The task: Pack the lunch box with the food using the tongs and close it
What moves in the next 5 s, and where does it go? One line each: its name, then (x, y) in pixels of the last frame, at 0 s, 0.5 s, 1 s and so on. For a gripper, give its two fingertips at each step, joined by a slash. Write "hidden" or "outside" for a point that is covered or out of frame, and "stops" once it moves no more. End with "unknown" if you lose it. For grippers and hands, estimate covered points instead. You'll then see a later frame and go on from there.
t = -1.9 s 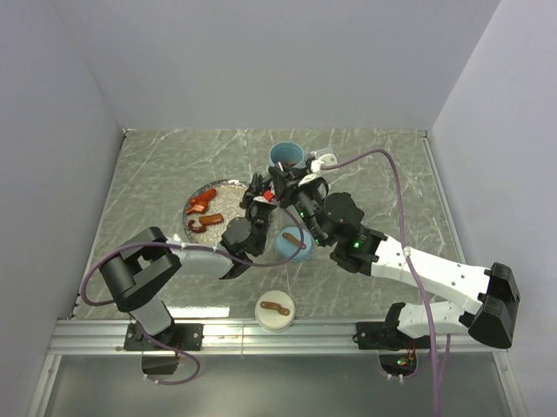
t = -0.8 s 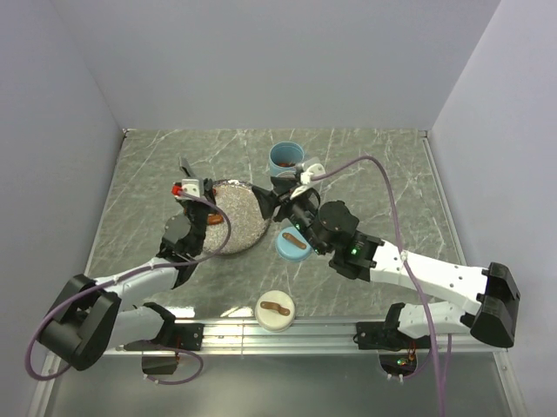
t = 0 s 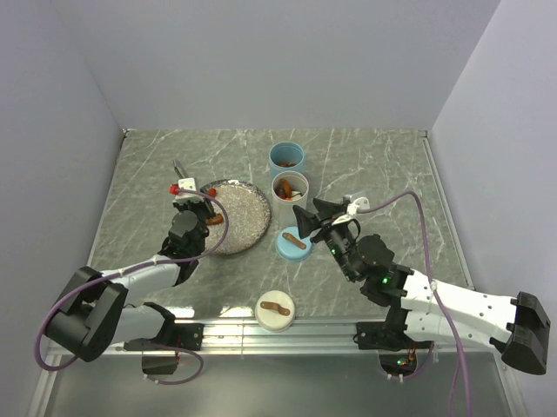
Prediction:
metal tongs: (191, 186) (188, 188) (194, 198) (205, 209) (215, 215) (215, 215) (215, 215) (213, 216) (210, 214) (194, 196) (167, 159)
robot's left gripper: (199, 189)/(206, 188) (188, 195)/(199, 192) (179, 197)/(192, 191) (170, 196)/(184, 188) (167, 197)/(187, 185) (171, 217)/(188, 203) (175, 222)/(186, 209) (179, 219)/(188, 207) (181, 207)/(182, 206) (178, 177)/(178, 177) (151, 141)/(152, 141)
robot's right gripper: (294, 204)/(313, 198) (294, 206)/(314, 200) (293, 205)/(313, 198) (292, 202)/(312, 196) (298, 191)/(317, 185) (280, 190)/(297, 182) (262, 195)/(277, 186) (264, 193)/(279, 184) (266, 194)/(281, 185) (267, 193)/(282, 185) (281, 173)/(297, 165)

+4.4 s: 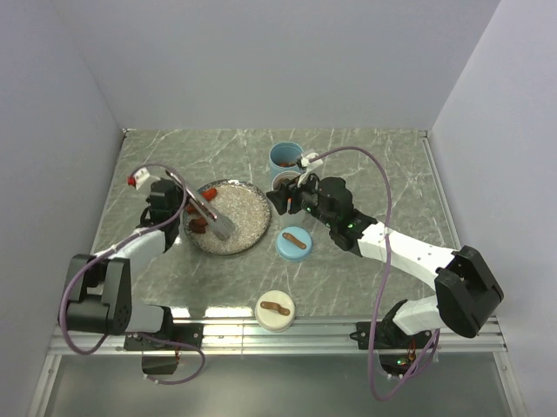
metal tongs: (202, 206) (173, 167) (164, 164) (159, 167) (158, 167) (158, 167) (158, 167) (158, 167) (157, 170) (155, 174) hidden
robot's left gripper: (181, 190)/(181, 190) (153, 138)/(154, 137) (154, 152)/(155, 152) (161, 164)/(162, 164) (155, 134)/(183, 128) (152, 110)/(177, 99) (142, 145)/(168, 136) (142, 164)/(167, 156) (143, 170)/(165, 163) (150, 164)/(156, 162) (151, 142)/(159, 140)
robot's right gripper: (267, 193)/(282, 185) (277, 182)/(292, 174) (287, 158)/(303, 151) (291, 158)/(307, 153) (290, 159)/(310, 152) (309, 147)/(331, 144) (313, 144)/(335, 141) stops

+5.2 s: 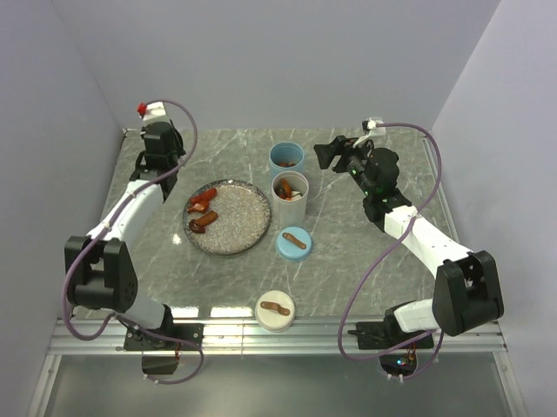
metal tongs: hidden hidden hidden hidden hidden hidden hidden (194, 180) (193, 179) (202, 173) (219, 165)
robot's left gripper: (163, 142)/(172, 140) (185, 156)/(194, 155) (179, 173)/(191, 169) (184, 183)/(197, 179) (191, 179)/(201, 176) (192, 179)/(203, 177) (190, 180)/(201, 177) (188, 180)/(200, 177) (184, 176)/(196, 173) stops
robot's right gripper: (316, 145)/(336, 144) (315, 146)/(334, 144) (314, 146)/(334, 144) (312, 147)/(332, 145) (311, 149)/(330, 146) (295, 156)/(312, 148) (290, 161)/(306, 151) (288, 165)/(303, 153) (280, 171)/(295, 156) (278, 174)/(293, 157) (276, 177)/(291, 160)

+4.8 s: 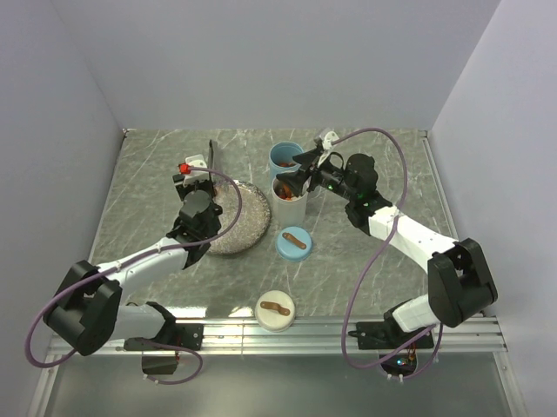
metal tongs: (213, 167) (230, 162) (237, 162) (238, 162) (234, 163) (229, 164) (224, 165) (221, 161) (219, 157) (219, 154) (224, 156)
robot's left gripper: (183, 173)/(196, 170) (173, 155)/(199, 147) (200, 162)/(219, 153) (209, 149)/(226, 139) (215, 156)/(225, 151) (217, 153)/(219, 153) (220, 156)/(220, 156) (222, 146)/(222, 146) (210, 141)/(210, 141) stops
robot's right gripper: (276, 175)/(291, 158) (275, 175)/(290, 158) (276, 174)/(292, 158) (276, 176)/(292, 160) (277, 176)/(293, 161) (275, 173)/(292, 158) (257, 149)/(274, 136) (237, 160)/(254, 146) (234, 179)/(251, 165) (229, 175)/(245, 162) (225, 171)/(240, 158)

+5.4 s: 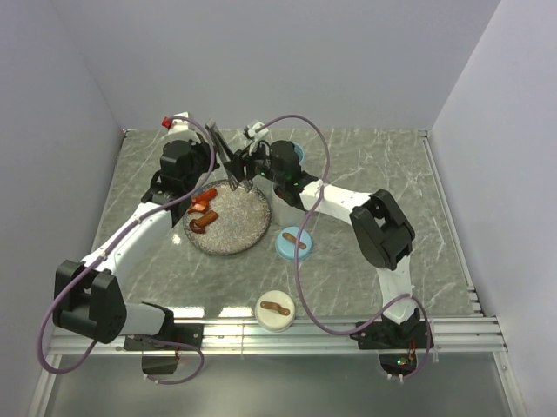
metal tongs: (227, 157) (231, 161) (234, 160) (232, 165) (232, 167) (234, 167) (236, 167) (241, 167) (240, 167) (235, 173) (229, 181)
robot's left gripper: (215, 147)/(215, 147) (219, 152)/(223, 152) (218, 153)/(226, 153) (226, 154)/(226, 154) (221, 157)/(221, 157) (220, 158)/(220, 158) (210, 158)/(222, 158) (212, 152)/(230, 151) (223, 152)/(239, 150) (229, 153)/(238, 151) (202, 146)/(216, 143)
robot's right gripper: (224, 165)/(235, 155) (228, 166)/(232, 162) (230, 166)/(235, 162) (228, 172)/(232, 168) (234, 173)/(239, 169) (241, 170)/(246, 166) (237, 169)/(242, 165) (239, 170)/(244, 165) (238, 170)/(242, 165) (237, 171)/(241, 167) (240, 179)/(252, 168)

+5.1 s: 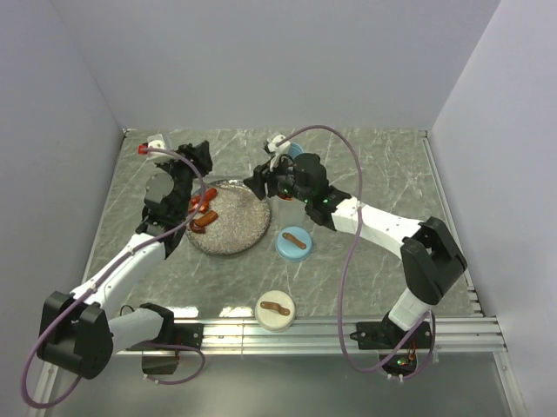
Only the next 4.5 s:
metal tongs: (228, 183) (221, 218) (218, 229) (218, 229) (218, 229) (218, 229) (216, 229) (219, 229) (236, 230) (245, 220)
robot's left gripper: (191, 145)/(206, 141) (180, 162)/(202, 157) (153, 173)/(179, 158) (141, 173)/(164, 155) (137, 172)/(161, 154) (139, 176)/(163, 159) stops
robot's right gripper: (243, 181)/(255, 169) (239, 178)/(254, 163) (231, 209)/(246, 192) (206, 240)/(227, 227) (193, 234)/(218, 230) (203, 246)/(228, 243) (203, 241)/(227, 239) (219, 235)/(231, 235) (239, 227)/(240, 227) (252, 212)/(253, 212)

